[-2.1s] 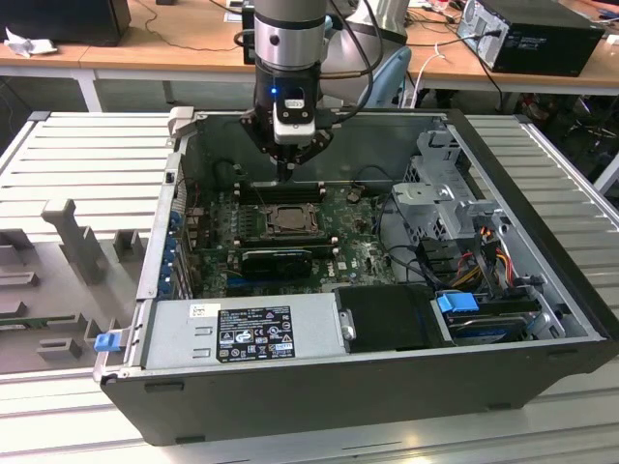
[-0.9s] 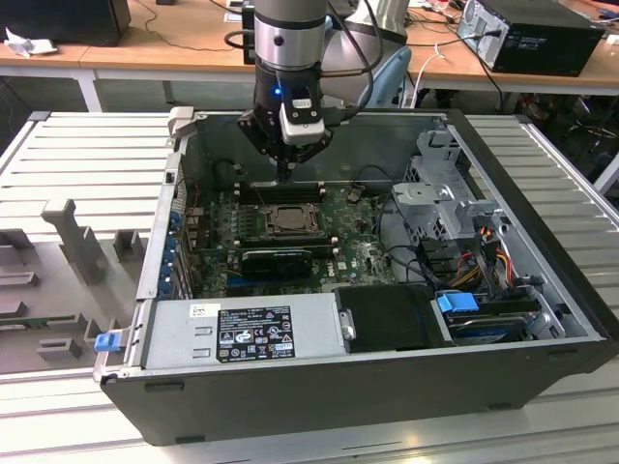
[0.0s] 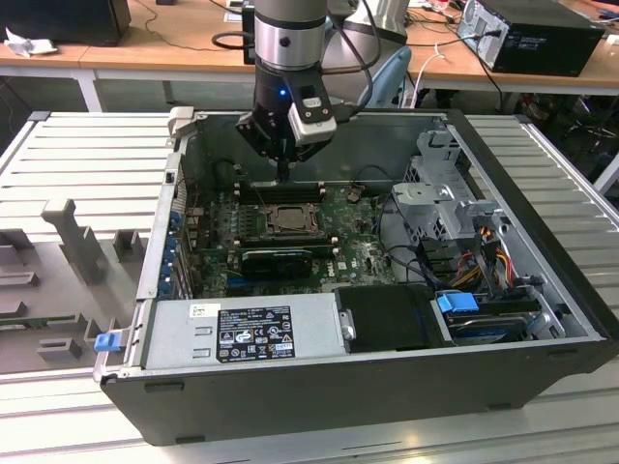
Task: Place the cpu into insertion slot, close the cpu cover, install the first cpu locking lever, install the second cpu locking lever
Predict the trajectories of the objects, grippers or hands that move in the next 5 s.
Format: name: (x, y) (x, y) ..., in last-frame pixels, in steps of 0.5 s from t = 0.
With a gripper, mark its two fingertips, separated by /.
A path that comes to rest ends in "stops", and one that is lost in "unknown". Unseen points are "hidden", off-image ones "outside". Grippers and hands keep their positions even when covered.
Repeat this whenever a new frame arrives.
gripper: (283, 182)/(283, 182) (283, 182)/(282, 182) (283, 182)/(282, 182) (282, 182)/(282, 182) (282, 182)/(282, 182) (282, 182)/(281, 182) (274, 183)/(274, 183) (267, 184)/(267, 184) (266, 185)/(265, 185) (264, 185)/(264, 185) (261, 186)/(260, 186)

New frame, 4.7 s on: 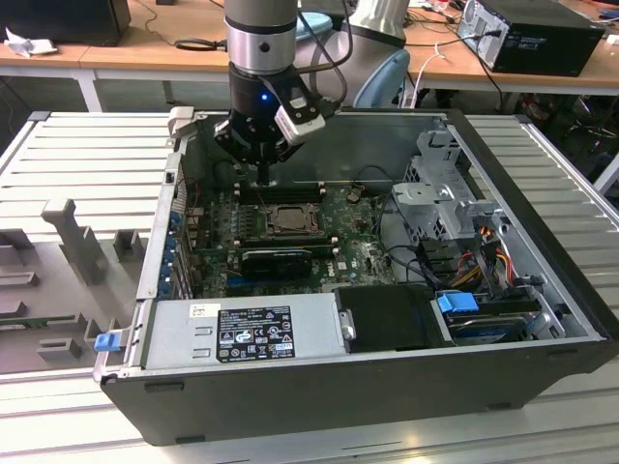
gripper: (263, 185)/(263, 185) (259, 186)/(259, 186) (253, 187)/(253, 187) (244, 189)/(244, 189) (242, 188)/(241, 188) (241, 186)/(241, 186) (242, 186)/(242, 186) (245, 186)/(244, 186) (248, 186)/(247, 186) (251, 185)/(250, 186) (254, 185)/(254, 185)

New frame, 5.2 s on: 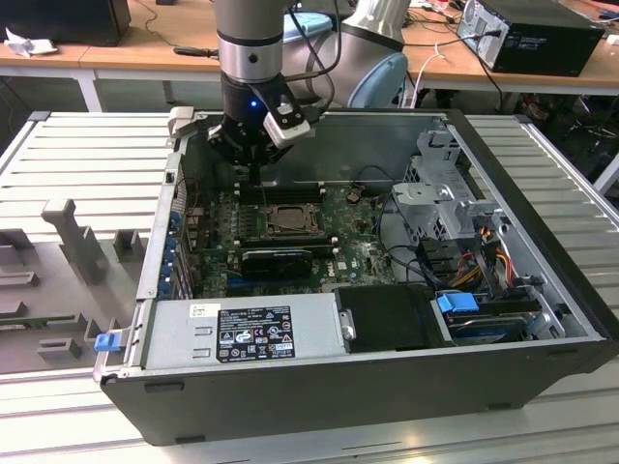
metal cpu locking lever: (264, 193) (272, 194) (280, 195) (286, 196) stops
gripper: (256, 185)/(255, 185) (260, 185)/(259, 185) (263, 185)/(263, 185) (266, 185)/(265, 185) (269, 185)/(269, 185) (273, 185)/(272, 185) (277, 185)/(276, 185) (281, 187)/(280, 187) (283, 185)/(283, 185) (283, 189)/(283, 189) (284, 192)/(283, 192)

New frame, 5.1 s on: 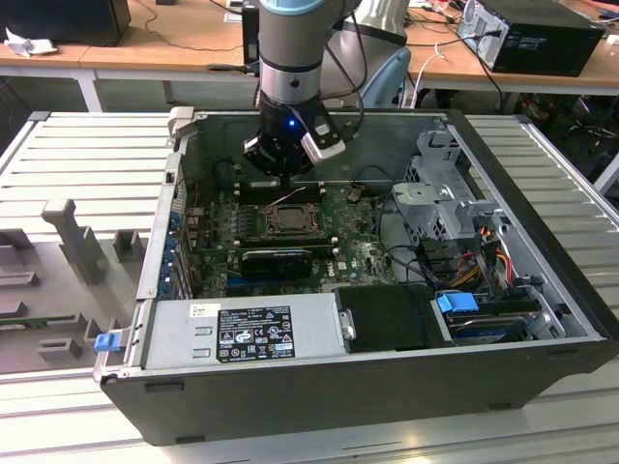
gripper: (284, 193)/(284, 193) (287, 192)/(286, 192) (295, 194)/(295, 194) (296, 196)/(296, 196) (297, 198)/(297, 198) stops

